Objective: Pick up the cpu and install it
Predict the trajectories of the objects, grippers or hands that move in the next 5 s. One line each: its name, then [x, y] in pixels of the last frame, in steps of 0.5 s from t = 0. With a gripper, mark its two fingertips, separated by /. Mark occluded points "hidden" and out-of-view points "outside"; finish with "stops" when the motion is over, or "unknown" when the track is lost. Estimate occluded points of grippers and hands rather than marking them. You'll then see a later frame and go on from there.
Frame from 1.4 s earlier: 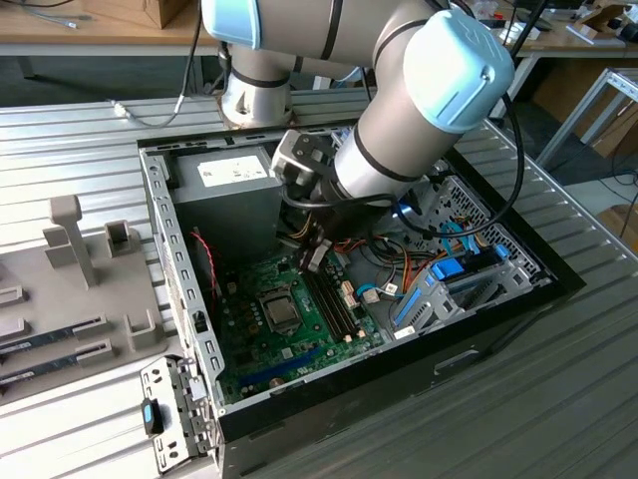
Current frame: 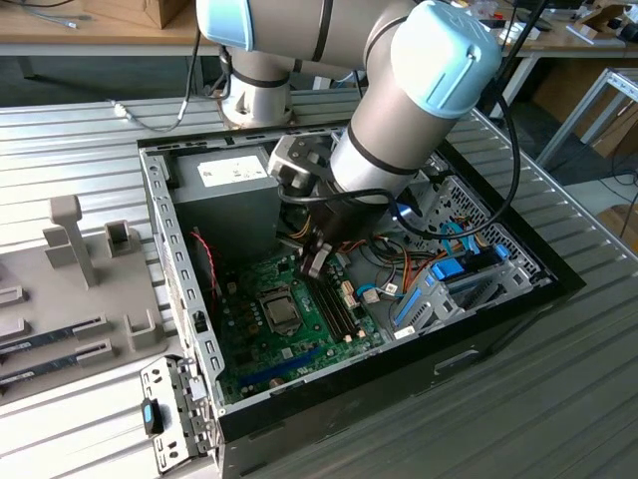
gripper: [300, 274]/[300, 275] [301, 276]/[300, 276] [302, 281]/[302, 281] [305, 292]/[305, 292] [310, 297]/[309, 298] [310, 299]/[310, 300] [309, 303]/[309, 304] [309, 307]/[309, 307] [309, 308]/[309, 309] [309, 311]/[309, 312] [312, 315]/[312, 315]

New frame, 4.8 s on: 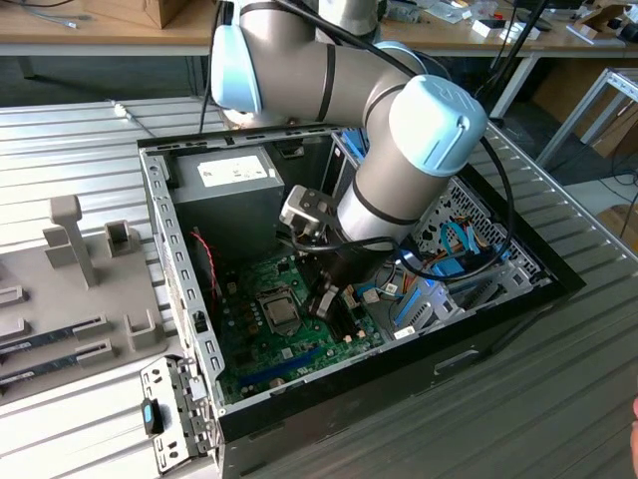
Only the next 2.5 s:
gripper: [311, 314]/[311, 314] [310, 316]/[310, 316] [310, 313]/[310, 313] [312, 306]/[312, 307] [317, 293]/[317, 293] [319, 288]/[318, 289]

